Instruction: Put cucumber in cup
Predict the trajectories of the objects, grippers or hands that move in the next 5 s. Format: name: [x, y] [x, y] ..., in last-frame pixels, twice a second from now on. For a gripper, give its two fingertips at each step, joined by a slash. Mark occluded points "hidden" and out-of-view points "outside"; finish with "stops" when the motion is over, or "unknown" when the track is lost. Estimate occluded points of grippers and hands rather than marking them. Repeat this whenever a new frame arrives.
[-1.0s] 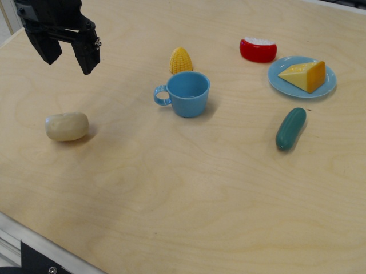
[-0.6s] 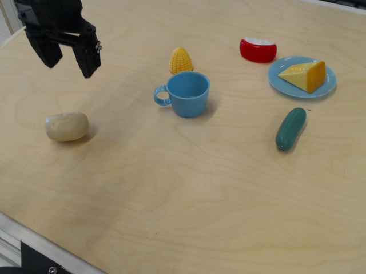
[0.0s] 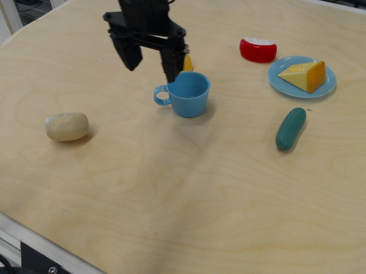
green toy cucumber: [290, 129] [290, 129] [290, 129] [290, 129] [290, 129] [259, 108] [227, 87] [197, 66] [188, 59] [188, 69] [190, 84]
black robot gripper: [132, 70]/[171, 82] [198, 87]/[236, 101] [264, 103]/[301, 121] [271, 111]/[305, 127] [278, 119]/[308, 134] [250, 96]/[276, 109] [223, 74]/[244, 84] [190, 54]/[211, 62] [180, 48]/[200, 55] [179, 55]/[207, 64] [173, 41]/[214, 52]

